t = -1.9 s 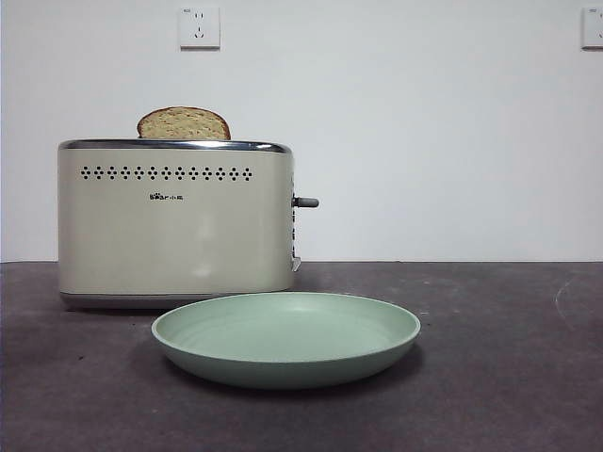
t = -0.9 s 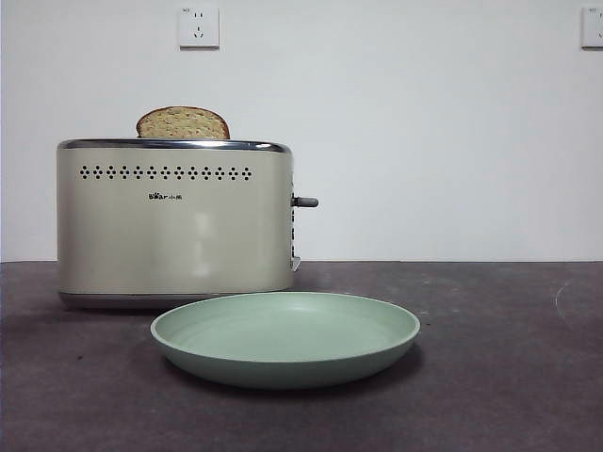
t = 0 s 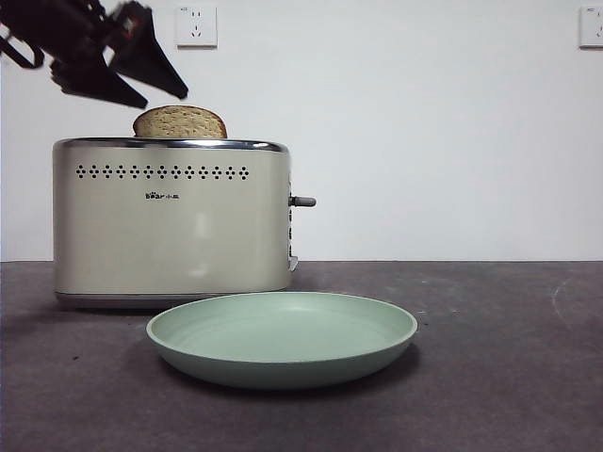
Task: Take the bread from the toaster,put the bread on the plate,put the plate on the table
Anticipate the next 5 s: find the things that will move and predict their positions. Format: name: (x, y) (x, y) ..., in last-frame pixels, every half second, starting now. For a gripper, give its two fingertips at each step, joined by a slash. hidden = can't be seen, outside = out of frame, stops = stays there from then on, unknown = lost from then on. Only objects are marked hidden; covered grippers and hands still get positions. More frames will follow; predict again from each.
slice of bread: (184, 164) (185, 163) (187, 154) (188, 103) (178, 24) hidden hidden (33, 0) (37, 4) hidden (264, 80)
pale green plate: (285, 339) (285, 339) (285, 339) (285, 339) (285, 339) (285, 339) (285, 339) (285, 339) (285, 339) (264, 247) (255, 146)
left gripper: (146, 105)/(185, 95) (161, 128)/(188, 123) (173, 122)/(178, 121) (171, 61)/(175, 60) outside outside outside outside outside outside (212, 0)/(226, 0)
right gripper: outside outside outside outside outside (509, 4)/(571, 99) (423, 104)/(492, 179) (367, 243)/(447, 294) (366, 318)/(415, 344) (373, 236)/(395, 239) (385, 148)/(404, 146)

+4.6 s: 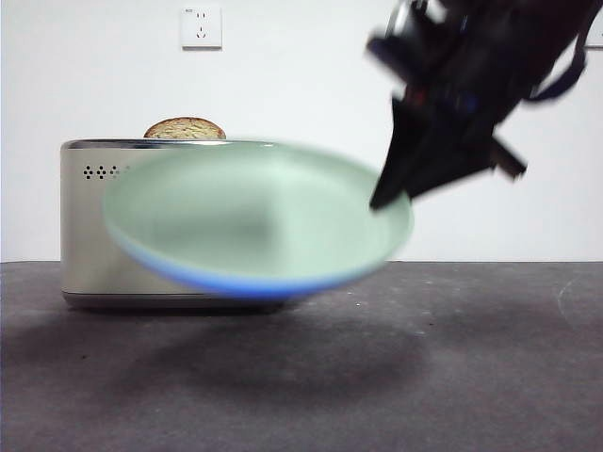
slice of bread: hidden (264, 81) (279, 123) (294, 155) (357, 167) (424, 234) (431, 298) (428, 307) stops
pale green plate: (258, 219) (255, 128) (268, 151) (279, 169) (348, 175) (427, 237) (436, 304) (430, 315) stops
left gripper: outside (212, 1)/(227, 1) (215, 72)/(256, 36) (217, 100)/(278, 42) outside outside outside outside outside outside outside
right gripper: (374, 207)/(392, 205) (389, 133)/(407, 131) (404, 146)/(422, 143) (419, 156)/(436, 152) (467, 163)/(483, 160) (521, 225)/(533, 223) (525, 303)/(535, 304) (497, 266)/(557, 293) outside outside outside

